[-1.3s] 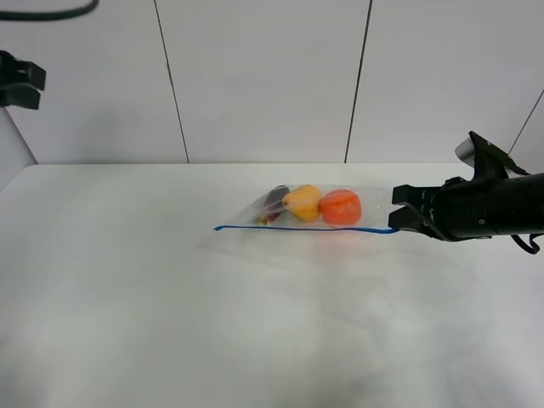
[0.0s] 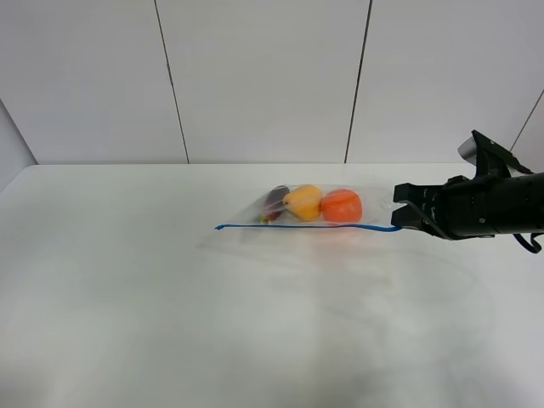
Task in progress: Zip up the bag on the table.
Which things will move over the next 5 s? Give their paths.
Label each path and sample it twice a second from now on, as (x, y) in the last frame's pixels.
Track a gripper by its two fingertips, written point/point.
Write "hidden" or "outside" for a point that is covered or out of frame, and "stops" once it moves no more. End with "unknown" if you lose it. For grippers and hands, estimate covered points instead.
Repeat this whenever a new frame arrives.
clear zip bag with blue seal and toy produce: (314, 208) (314, 208) (314, 209) (314, 209) (315, 210) (315, 211) (323, 219) (325, 222) (333, 238) (335, 242) (335, 242)
right gripper: (392, 222)/(396, 219) (392, 222)/(396, 219) (393, 222)/(397, 219) (394, 223)/(398, 220) (394, 223)/(399, 220) (394, 224)/(399, 221) (381, 214)/(421, 223) (378, 217)/(427, 226) (391, 232)/(420, 240) (403, 228)/(419, 237) (416, 214)/(427, 221)

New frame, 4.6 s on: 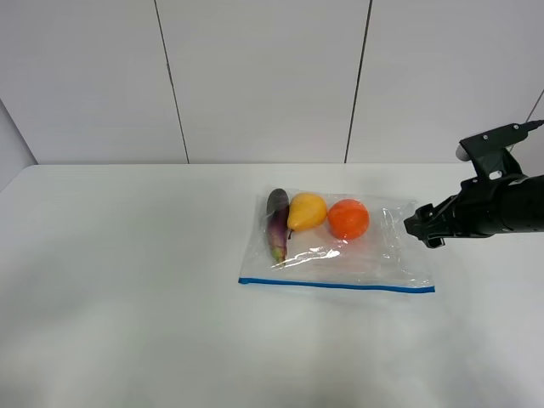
right gripper: (405, 226)/(419, 235) (418, 212)/(429, 217) (431, 197)/(438, 199) (443, 182)/(448, 181) outside outside outside outside outside outside outside

